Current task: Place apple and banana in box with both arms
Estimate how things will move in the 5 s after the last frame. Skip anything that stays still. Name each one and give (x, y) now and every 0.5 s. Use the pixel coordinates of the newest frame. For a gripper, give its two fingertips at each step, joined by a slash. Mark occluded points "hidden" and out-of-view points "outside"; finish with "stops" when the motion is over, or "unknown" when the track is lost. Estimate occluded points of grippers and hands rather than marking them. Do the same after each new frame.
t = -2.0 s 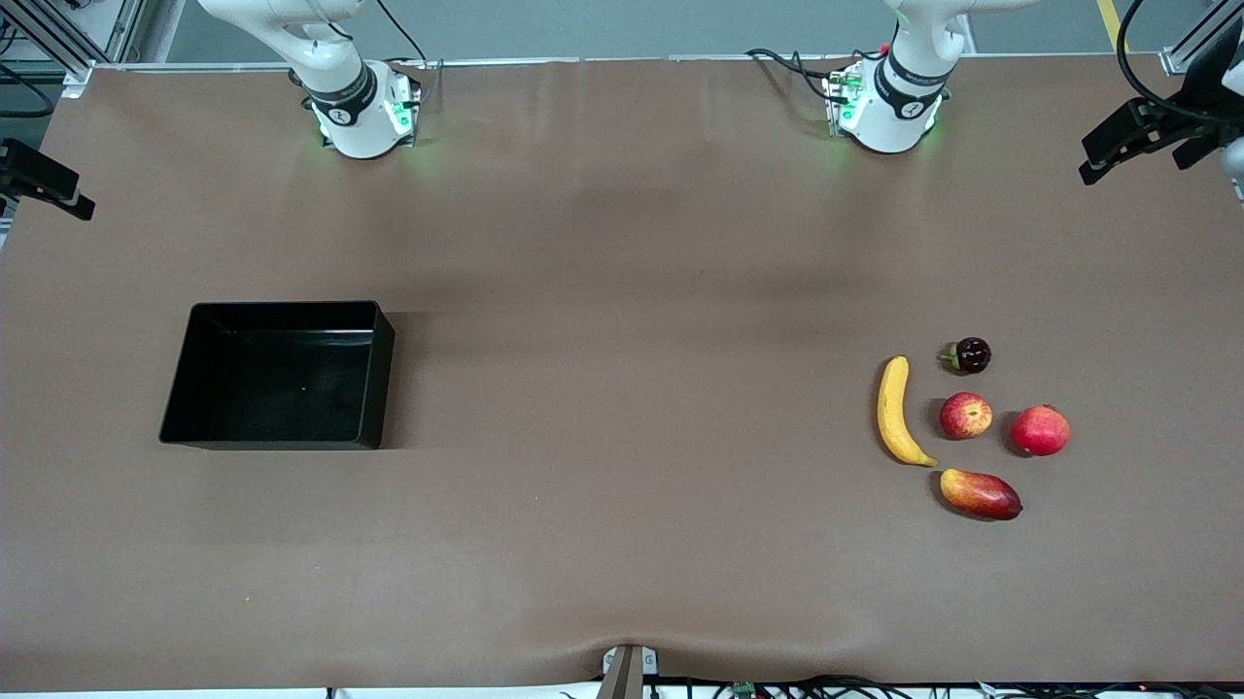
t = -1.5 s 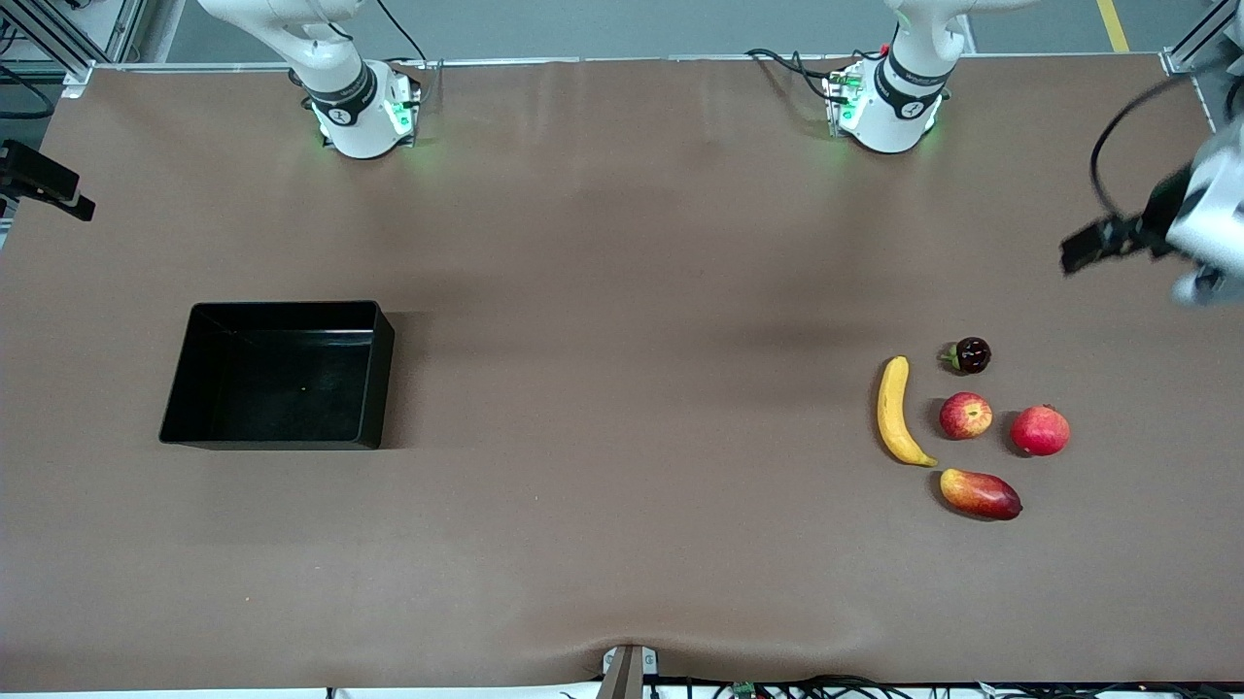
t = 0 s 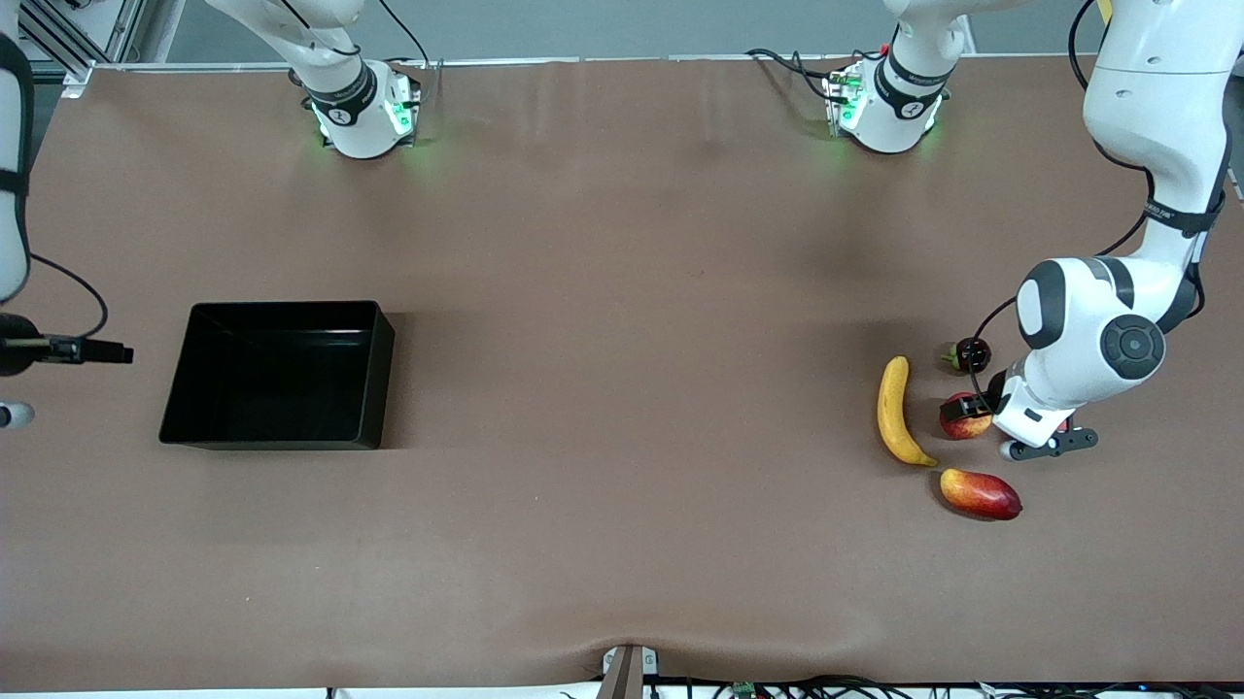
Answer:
black box: (278, 375) (278, 375) (276, 372) (278, 371) (302, 373) (369, 372) (500, 377) (617, 352) (632, 351) (644, 350) (651, 349)
red-yellow apple: (966, 415) (971, 422) (990, 423) (1022, 401) (1046, 373) (1035, 342) (1019, 336) (1009, 338) (978, 338) (946, 338) (927, 338)
robot's left gripper: (948, 418)/(998, 407) (948, 422)/(985, 414) (970, 429)/(1011, 423) (998, 398)/(1046, 391) (1031, 369)/(1083, 361) (1005, 336)/(1061, 329) (989, 329)/(1044, 323) (980, 332)/(1034, 325) (973, 331)/(1027, 324) (919, 327)/(972, 319) (855, 326)/(905, 313)
robot's right gripper: (63, 353)/(126, 355) (112, 392)/(168, 393) (161, 389)/(185, 387) (174, 389)/(177, 389) (177, 384)/(180, 384) (261, 384)/(264, 384) (389, 380)/(392, 380) (512, 358)/(516, 358) (552, 352)/(555, 352) (521, 361)/(557, 363) (364, 372)/(426, 385)

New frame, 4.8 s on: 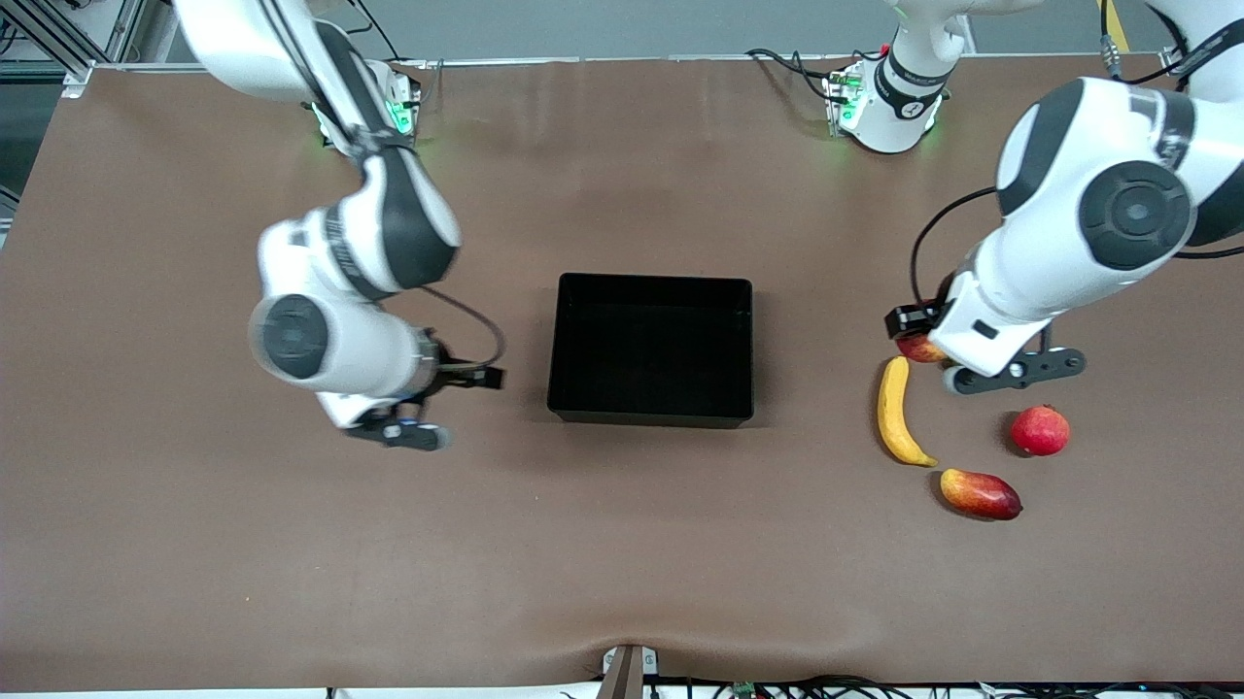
red-yellow apple: (927, 338) hidden hidden hidden hidden hidden (702, 334) stops
robot's left gripper: (897, 332)/(949, 322) (769, 317)/(814, 300) (710, 336)/(748, 318) (682, 336)/(717, 320) (683, 340)/(716, 324) (678, 346)/(723, 323) (723, 344)/(777, 314) (872, 393)/(929, 365) (868, 428)/(917, 408) (858, 421)/(908, 406) (874, 416)/(898, 408)
robot's right gripper: (432, 371)/(490, 380) (264, 361)/(330, 379) (106, 303)/(177, 320) (56, 255)/(132, 275) (39, 251)/(118, 267) (38, 238)/(115, 249) (57, 226)/(135, 235) (42, 219)/(125, 231) stops

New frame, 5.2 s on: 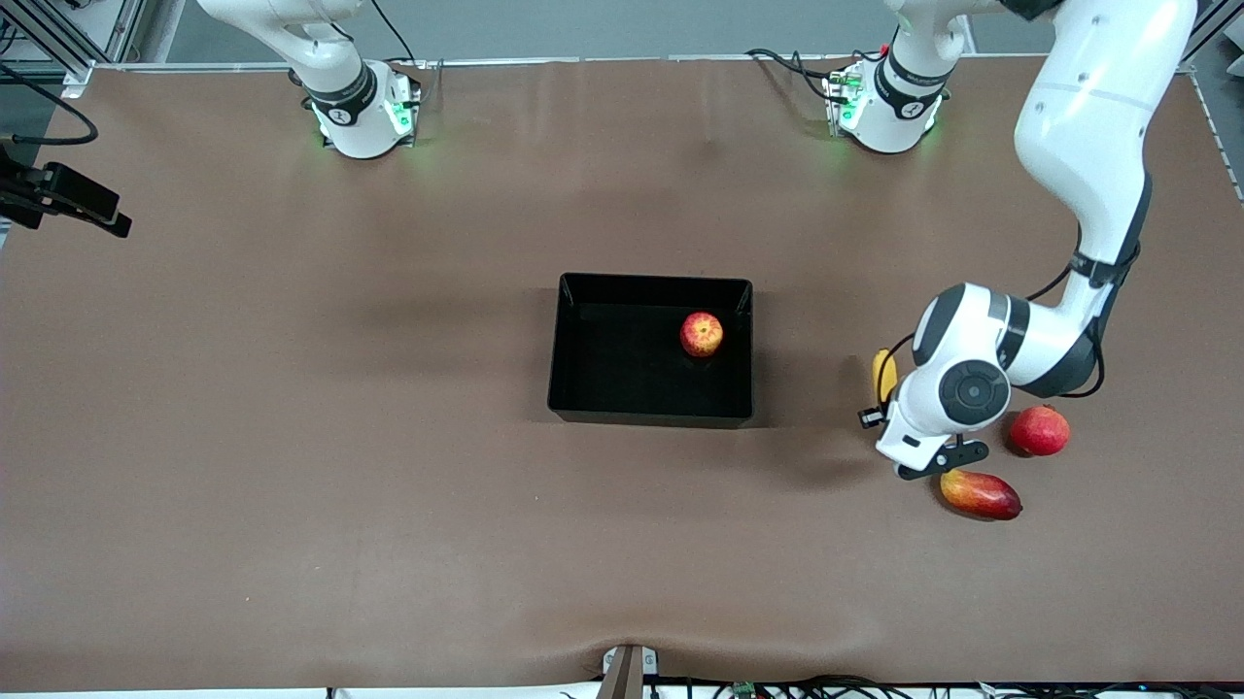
yellow banana: (894, 408) (817, 354) (685, 342) (642, 334) (627, 342) (618, 353) stops
robot's left gripper: (877, 413)/(897, 407) (792, 365)/(816, 360) (657, 339)/(679, 336) (618, 335)/(639, 332) (600, 344)/(621, 341) (590, 355)/(614, 353) (613, 366)/(671, 357) (913, 361)/(991, 341) (1060, 281)/(1148, 266) (1081, 216)/(1169, 205) (1075, 198)/(1163, 190)

